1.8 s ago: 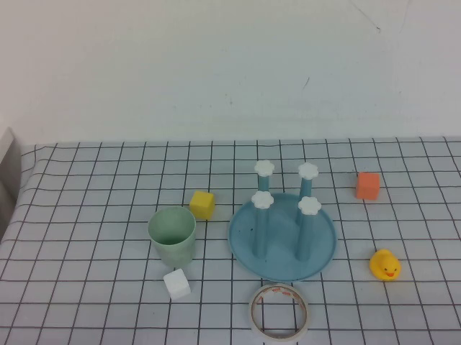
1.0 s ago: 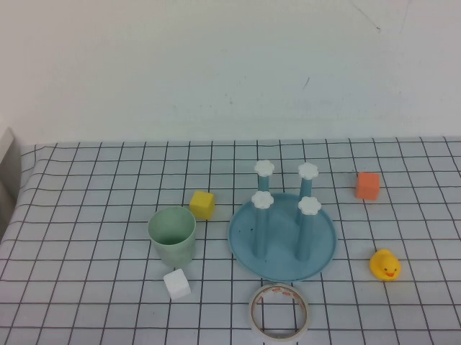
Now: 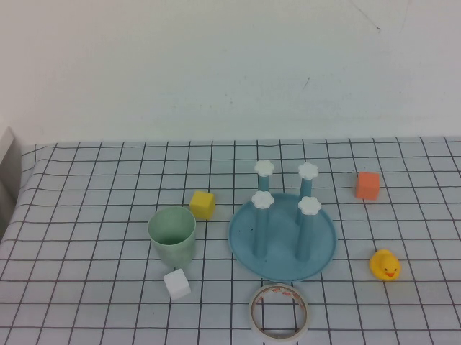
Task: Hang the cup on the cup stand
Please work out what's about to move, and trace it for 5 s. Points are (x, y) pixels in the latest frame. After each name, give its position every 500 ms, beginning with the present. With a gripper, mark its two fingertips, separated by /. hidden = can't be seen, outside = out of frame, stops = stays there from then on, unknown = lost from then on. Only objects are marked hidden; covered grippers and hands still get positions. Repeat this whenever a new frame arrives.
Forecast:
green cup: (172, 235) (172, 235) (172, 235) (172, 235) (172, 235) (172, 235) (174, 236) (176, 237) (154, 215) (97, 157) (40, 98)
robot's right gripper: outside outside outside outside (301, 153)/(301, 153) (186, 204)/(197, 182) (176, 224)/(191, 199) (184, 233)/(197, 208) (188, 218)/(189, 217) (149, 149)/(150, 148) (71, 5)/(72, 4)

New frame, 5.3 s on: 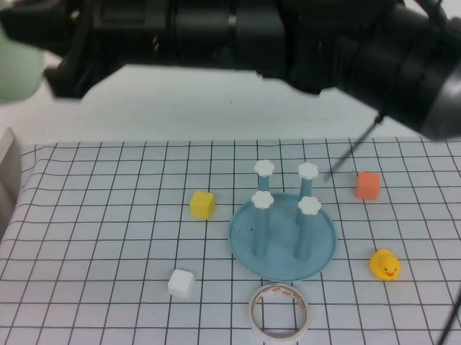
green cup: (6, 63) (68, 129) (135, 187) (156, 188) (127, 223) (76, 278) (56, 282) (43, 274) (30, 265) (10, 205) (38, 123)
robot's left gripper: outside outside outside (45, 269)/(45, 269) (50, 270)/(17, 227) (52, 272)/(15, 225) (33, 263)/(5, 225) (24, 258)/(2, 223) outside outside outside/(10, 50)
robot's right gripper: (0, 15)/(2, 14) (105, 103)/(106, 101) (164, 147)/(165, 145) (177, 138)/(177, 136) (141, 179)/(141, 176) (79, 223)/(78, 219) (60, 244)/(60, 240) (64, 240)/(63, 237) (71, 268)/(58, 206) (185, 293)/(188, 267) (369, 224)/(369, 224)

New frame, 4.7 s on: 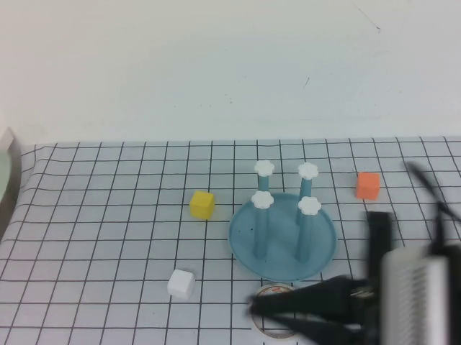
green cup: (1, 176) (63, 87) (92, 88) (89, 87) (90, 88) (68, 83) (90, 106) (145, 122) (219, 110) (260, 115) (265, 146)
robot's left gripper: outside (22, 21)/(78, 36) (64, 30)/(113, 45) (63, 26)/(113, 49) (66, 25)/(117, 52) (42, 22)/(96, 50) (22, 23)/(79, 53) (120, 105)/(162, 107) (215, 67)/(260, 84) (258, 78)/(297, 96) (252, 107)/(289, 117)
robot's right gripper: (250, 308)/(250, 306) outside (417, 158)/(417, 158) outside outside outside stops

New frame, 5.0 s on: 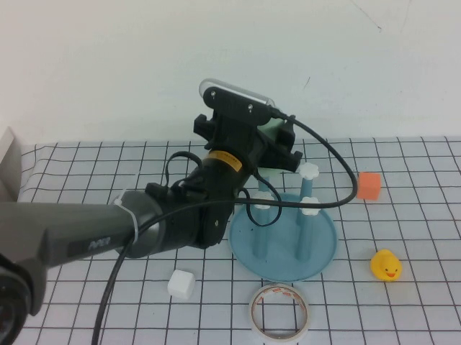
green cup: (265, 146) (269, 157) (262, 169) (261, 180) (261, 186) (263, 187) (264, 187) (264, 188) (262, 187) stops
robot's left gripper: (252, 107)/(289, 117) (259, 119)/(294, 131) (250, 133)/(284, 144) (255, 135)/(292, 146) (268, 73)/(269, 74) outside (90, 213)/(90, 213) (64, 300)/(65, 300) outside outside outside

